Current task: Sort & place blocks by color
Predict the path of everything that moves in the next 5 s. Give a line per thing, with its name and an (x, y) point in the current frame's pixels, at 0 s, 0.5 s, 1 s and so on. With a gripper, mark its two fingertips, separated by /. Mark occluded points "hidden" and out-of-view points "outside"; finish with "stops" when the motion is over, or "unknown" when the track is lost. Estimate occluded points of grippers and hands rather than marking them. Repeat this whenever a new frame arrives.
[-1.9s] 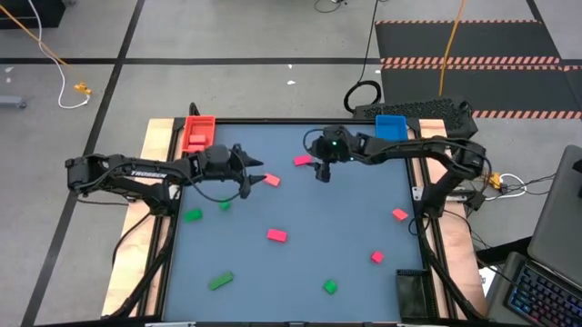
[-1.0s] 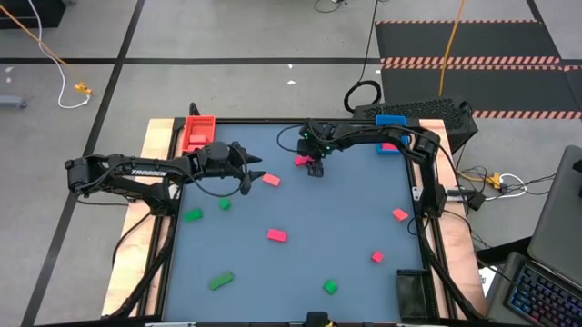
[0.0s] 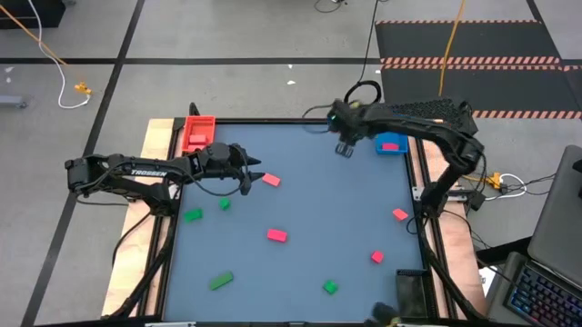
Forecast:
salmon rectangular block: (271, 180) (271, 180) (271, 180) (271, 180) (271, 180) (271, 180) (271, 179) (267, 170) (243, 136) (213, 120) (207, 123)
robot's left gripper: (261, 163)/(265, 174) (262, 166)/(266, 178) (262, 166)/(266, 177) (260, 170)/(263, 183) (267, 166)/(269, 179) (269, 174)/(268, 186) (270, 172)/(270, 184) (266, 173)/(266, 179) (232, 135)/(235, 140) (203, 121)/(209, 124) (199, 123)/(210, 128)
robot's right gripper: (348, 135)/(351, 129) (386, 129)/(391, 125) (388, 141)/(400, 132) (369, 129)/(380, 121) (334, 134)/(342, 123) (312, 142)/(317, 129) (324, 137)/(329, 124) stops

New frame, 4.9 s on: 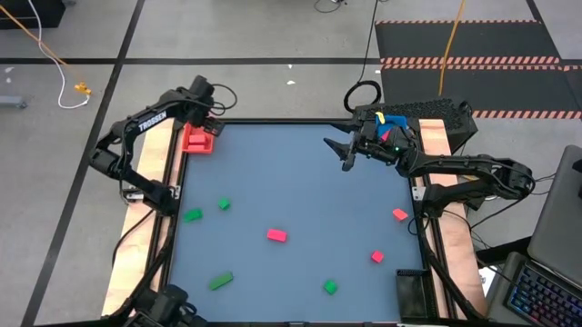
salmon rectangular block: (207, 121) (206, 133) stops
green cube: (224, 204) (224, 204) (224, 204) (224, 204) hidden hidden hidden (272, 172) (286, 171) (302, 202) (306, 211)
robot's left gripper: (200, 123)/(210, 128) (209, 128)/(217, 133) (219, 169)/(224, 176) (211, 188)/(218, 200) (212, 191)/(223, 206) (216, 197)/(226, 209) (224, 199)/(228, 204) (261, 173)/(263, 181) (291, 165)/(292, 174) (295, 169)/(295, 175) (281, 170)/(282, 177)
robot's right gripper: (325, 137)/(330, 122) (325, 137)/(330, 122) (325, 137)/(330, 123) (326, 138)/(331, 124) (331, 140)/(336, 126) (331, 140)/(336, 126) (333, 140)/(337, 125) (325, 145)/(329, 136) (311, 162)/(312, 153) (304, 170)/(303, 163) (308, 203)/(307, 190)

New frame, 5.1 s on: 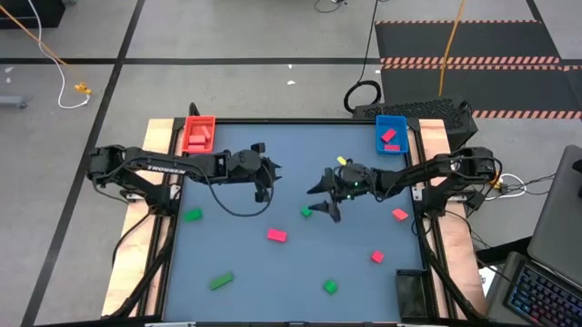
green cube: (306, 211) (306, 211) (307, 211) (309, 213) (311, 215) (315, 216) (328, 223) (344, 232) (359, 241) (407, 278) hidden
robot's left gripper: (281, 167)/(282, 176) (277, 153)/(281, 164) (276, 154)/(280, 165) (274, 156)/(278, 166) (274, 157)/(277, 166) (274, 157)/(277, 167) (274, 157)/(277, 167) (274, 157)/(277, 167) (278, 153)/(281, 163) (282, 141)/(286, 152) (284, 140)/(288, 150)
robot's right gripper: (307, 208)/(307, 194) (308, 212)/(311, 197) (299, 219)/(303, 205) (304, 219)/(309, 205) (307, 221)/(311, 207) (312, 222)/(315, 208) (310, 218)/(314, 206) (314, 220)/(316, 210) (360, 248)/(361, 240) (404, 283)/(411, 278) (406, 283)/(422, 274)

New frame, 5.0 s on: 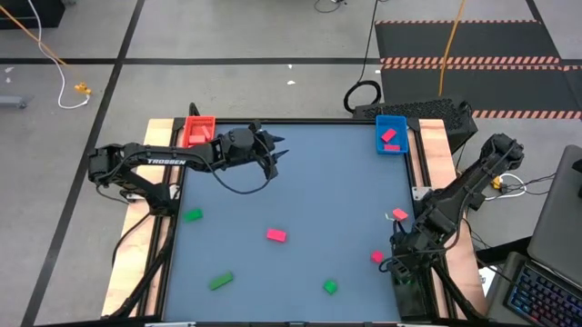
pink cube: (376, 257) (376, 257) (376, 257) hidden hidden hidden (363, 181) hidden (386, 137) (383, 141) (383, 141)
robot's right gripper: (406, 283)/(422, 274) (394, 276)/(408, 265) (375, 267)/(385, 254) (375, 265)/(384, 252) (377, 256)/(382, 250) (364, 235)/(367, 230) (369, 163)/(375, 159) (389, 145)/(395, 142) (387, 139)/(395, 135) (375, 146)/(387, 140) (378, 182)/(386, 176)

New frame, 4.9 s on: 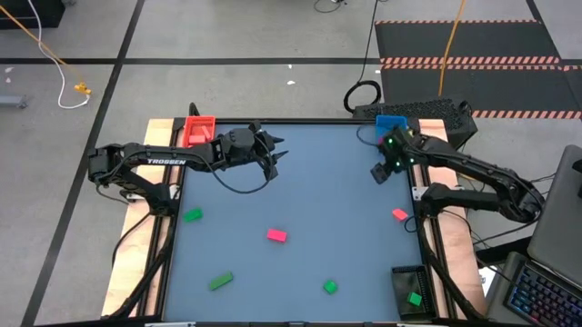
robot's right gripper: (374, 173)/(382, 167) (385, 202)/(395, 199) (390, 216)/(400, 210) (396, 219)/(404, 214) (399, 218)/(403, 213) (396, 210)/(396, 209) (402, 224)/(403, 216) (411, 225)/(410, 208) (407, 224)/(405, 210) (409, 223)/(408, 211) (410, 220)/(409, 214)

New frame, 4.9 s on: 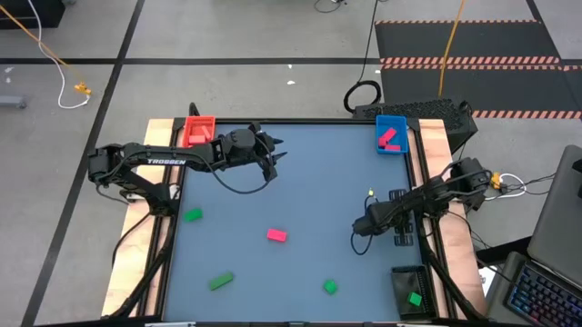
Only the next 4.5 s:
salmon wedge block: hidden hidden hidden (322, 177) (306, 171) (301, 172) (296, 173) (283, 151) (269, 130) (225, 109)
robot's left gripper: (283, 142)/(287, 152) (283, 142)/(287, 152) (283, 142)/(287, 152) (286, 148)/(288, 159) (291, 160)/(290, 174) (296, 159)/(296, 180) (296, 163)/(296, 173) (293, 161)/(294, 169) (264, 126)/(268, 133) (217, 109)/(223, 114)
robot's right gripper: (411, 221)/(410, 212) (403, 217)/(403, 217) (373, 200)/(373, 200) (331, 180)/(331, 180) (313, 175)/(313, 175) (306, 175)/(306, 175) (304, 176)/(304, 176) (303, 174)/(304, 173) (309, 176)/(310, 169) (308, 175)/(308, 167)

